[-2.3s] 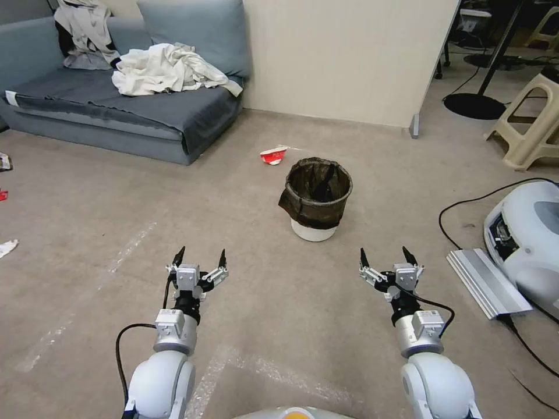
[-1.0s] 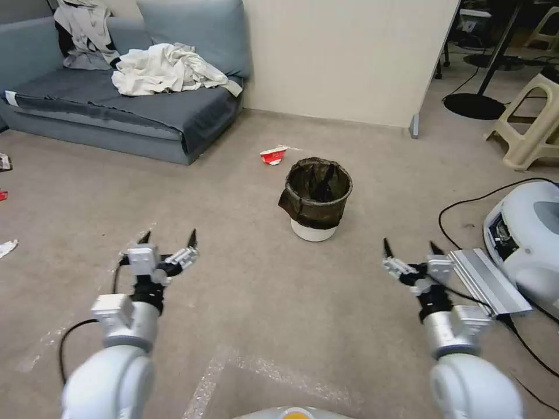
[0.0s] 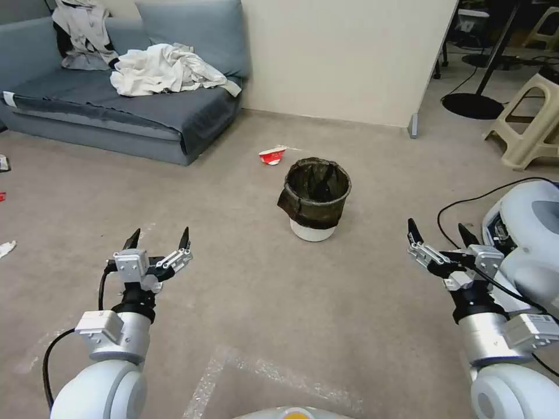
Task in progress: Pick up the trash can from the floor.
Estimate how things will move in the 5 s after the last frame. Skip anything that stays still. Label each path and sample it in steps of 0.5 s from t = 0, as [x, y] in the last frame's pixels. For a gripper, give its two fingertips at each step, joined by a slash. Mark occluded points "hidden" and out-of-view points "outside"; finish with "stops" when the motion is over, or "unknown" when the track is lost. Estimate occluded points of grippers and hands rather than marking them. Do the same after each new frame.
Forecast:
trash can with black liner: [315, 197] [303, 197] [290, 197] [287, 208] [287, 225] [287, 247] [288, 255] stops
robot's left gripper: [140, 230]/[188, 227] [142, 232]/[189, 230] [138, 233]/[186, 229] [138, 233]/[186, 229] [139, 233]/[187, 230] [140, 233]/[187, 230] [141, 234]/[188, 230] [164, 218]/[207, 218] [230, 229]/[264, 234] [245, 229]/[278, 234] [231, 228]/[265, 229]

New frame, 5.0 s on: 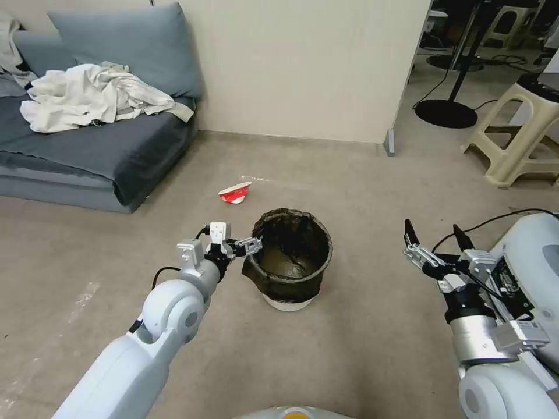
trash can with black liner: [288, 258] [288, 258] [288, 258] [288, 258] [288, 258] [288, 258] [289, 259] [289, 261] [288, 259] [284, 255] [278, 250]
robot's left gripper: [231, 228]/[265, 229] [230, 241]/[264, 245] [238, 244]/[272, 248] [246, 236]/[278, 240] [242, 235]/[273, 240] [239, 240]/[270, 246] [243, 244]/[265, 248] [250, 248]/[256, 249] [249, 250]/[252, 250] [247, 244]/[248, 244] [243, 235]/[243, 235]

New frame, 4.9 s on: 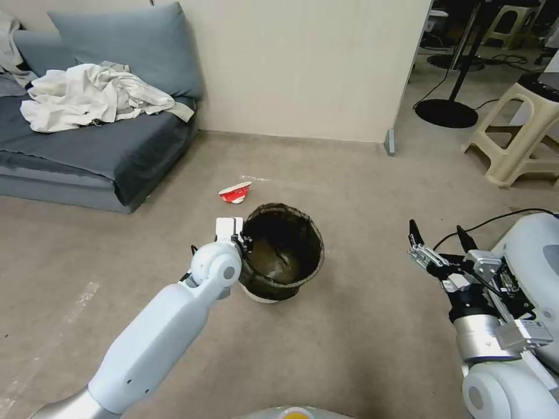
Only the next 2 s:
trash can with black liner: [279, 252] [271, 238] [265, 236] [260, 236] [254, 236]
robot's left gripper: [244, 236]/[245, 236] [236, 227]/[237, 227] [224, 223]/[225, 223] [217, 226]/[218, 226] [216, 226]/[217, 226]

